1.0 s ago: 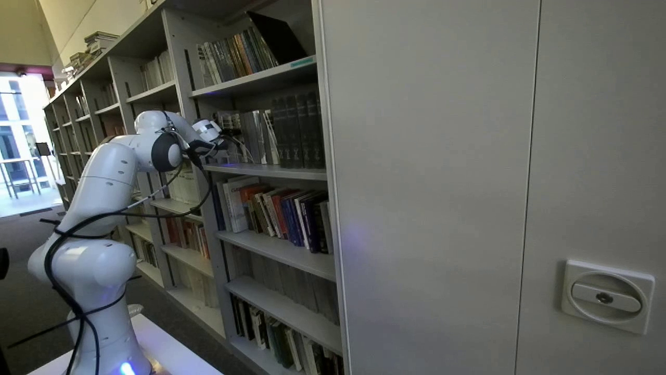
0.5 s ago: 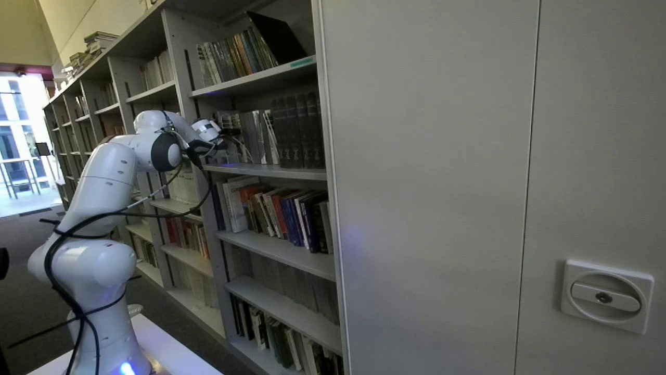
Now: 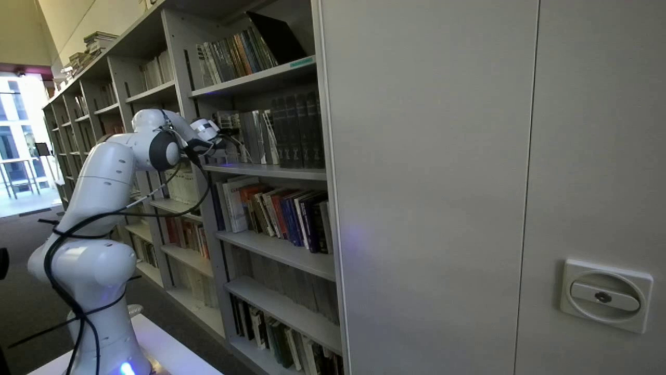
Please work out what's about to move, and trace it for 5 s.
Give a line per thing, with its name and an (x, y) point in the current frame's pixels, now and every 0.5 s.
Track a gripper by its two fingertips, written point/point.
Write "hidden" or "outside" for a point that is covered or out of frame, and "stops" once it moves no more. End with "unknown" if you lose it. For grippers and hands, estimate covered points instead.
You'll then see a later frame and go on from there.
gripper: (239, 128)/(226, 128) (235, 128)/(223, 128) (220, 132)/(207, 132) (212, 135)/(199, 135) (213, 128)/(200, 129) (215, 127)/(202, 128) stops

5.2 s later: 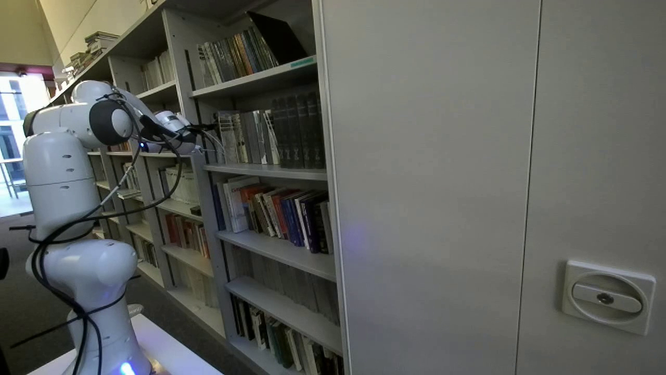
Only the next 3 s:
gripper: (217, 124)/(204, 125) (216, 124)/(204, 125) (216, 124)/(204, 125) (214, 124)/(201, 125) (213, 122)/(200, 123) (210, 118)/(197, 119) (205, 111)/(192, 113)

